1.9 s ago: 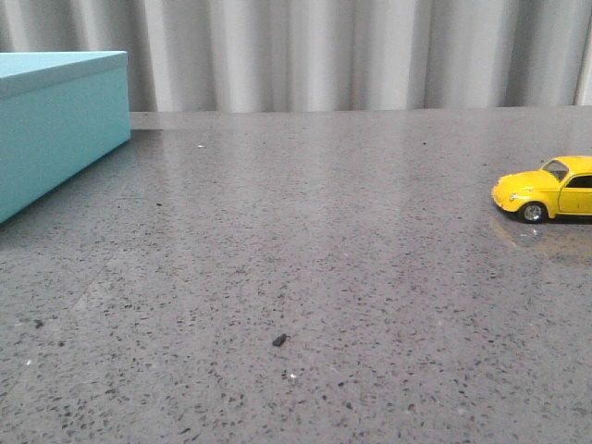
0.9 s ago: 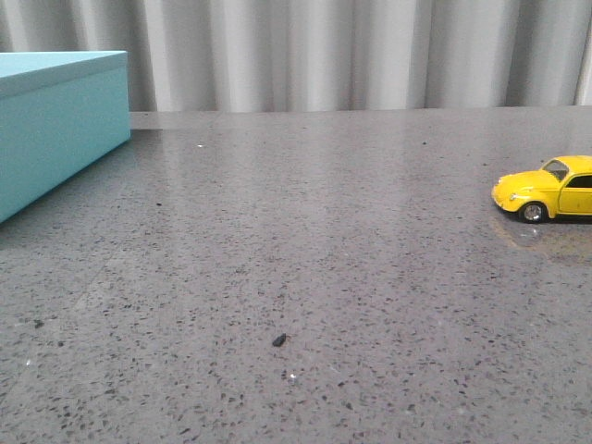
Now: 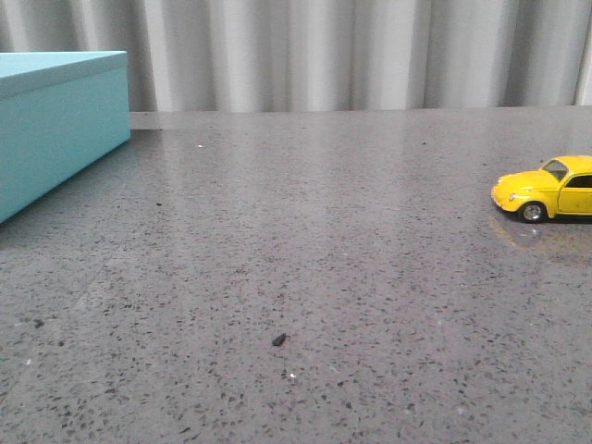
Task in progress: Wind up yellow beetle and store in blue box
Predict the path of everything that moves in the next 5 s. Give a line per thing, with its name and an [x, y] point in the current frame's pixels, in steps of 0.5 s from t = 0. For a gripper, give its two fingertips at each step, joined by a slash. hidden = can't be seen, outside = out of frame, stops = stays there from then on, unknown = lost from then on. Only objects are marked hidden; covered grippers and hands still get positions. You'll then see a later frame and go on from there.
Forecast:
robot's right gripper: outside outside outside [570, 87]/[570, 87] [535, 143]/[535, 143] [526, 149]/[526, 149] [526, 149]/[526, 149] [526, 157]/[526, 157] [540, 159]/[540, 159] outside outside

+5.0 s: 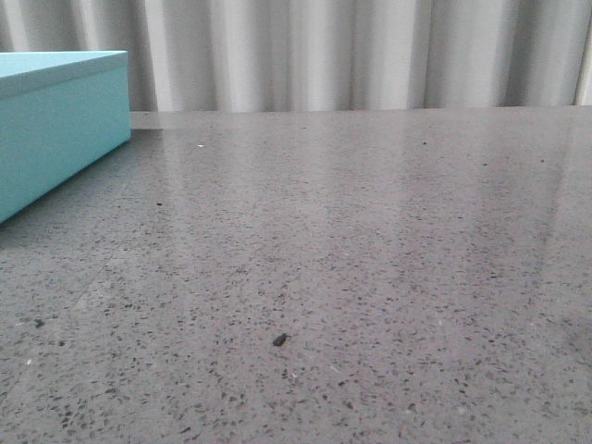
yellow toy beetle car: hidden hidden [398, 190] [272, 191] [147, 191] [96, 191] stops
robot's left gripper: outside outside outside outside outside outside outside outside outside [74, 57]/[84, 77] [98, 98]/[92, 127]

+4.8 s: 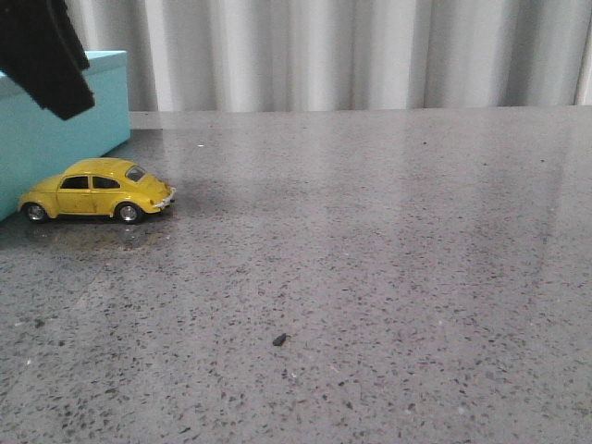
yellow toy beetle car: [96, 191] [96, 191] [96, 191] [96, 191] [96, 191] [96, 191] [104, 177] [121, 59] hidden hidden hidden
robot's left gripper: [97, 82]/[100, 104] [99, 127]/[91, 158] [111, 144]/[105, 175] [116, 154]/[110, 186] [117, 154]/[110, 186] [121, 165]/[112, 198] [121, 168]/[115, 187] [158, 57]/[156, 69] outside outside [0, 103]/[16, 104]

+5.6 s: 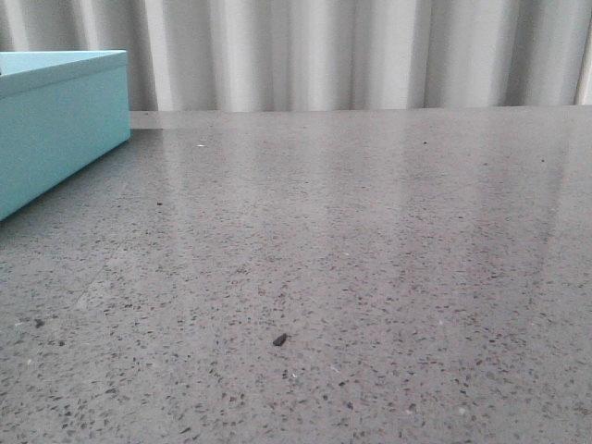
robot's left gripper: [2, 122]/[28, 122] [40, 40]/[41, 40] outside outside outside outside outside outside outside outside outside

